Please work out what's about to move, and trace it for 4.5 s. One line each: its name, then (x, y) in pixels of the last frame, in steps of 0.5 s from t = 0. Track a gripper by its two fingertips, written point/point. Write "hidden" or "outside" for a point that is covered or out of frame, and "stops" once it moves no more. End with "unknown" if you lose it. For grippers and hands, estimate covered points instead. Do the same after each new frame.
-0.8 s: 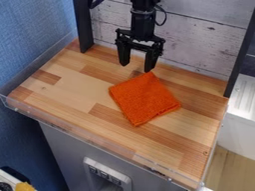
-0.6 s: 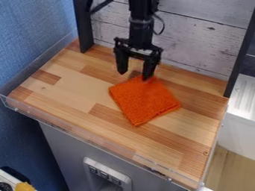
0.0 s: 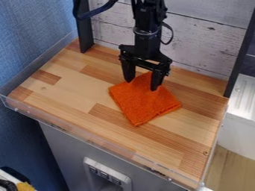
orange folded cloth: (144, 98) (144, 98) (144, 98) (144, 98) (144, 97) (144, 96) (142, 94) (139, 93) (135, 92) (132, 91)
black robot gripper: (129, 82)/(153, 91) (137, 87)/(159, 95) (147, 89)/(152, 91) (148, 97)/(152, 98) (148, 97)/(152, 98) (147, 96)/(151, 97) (146, 92)/(153, 94) (145, 82)/(158, 86) (144, 73)/(163, 79) (143, 65)/(167, 73)

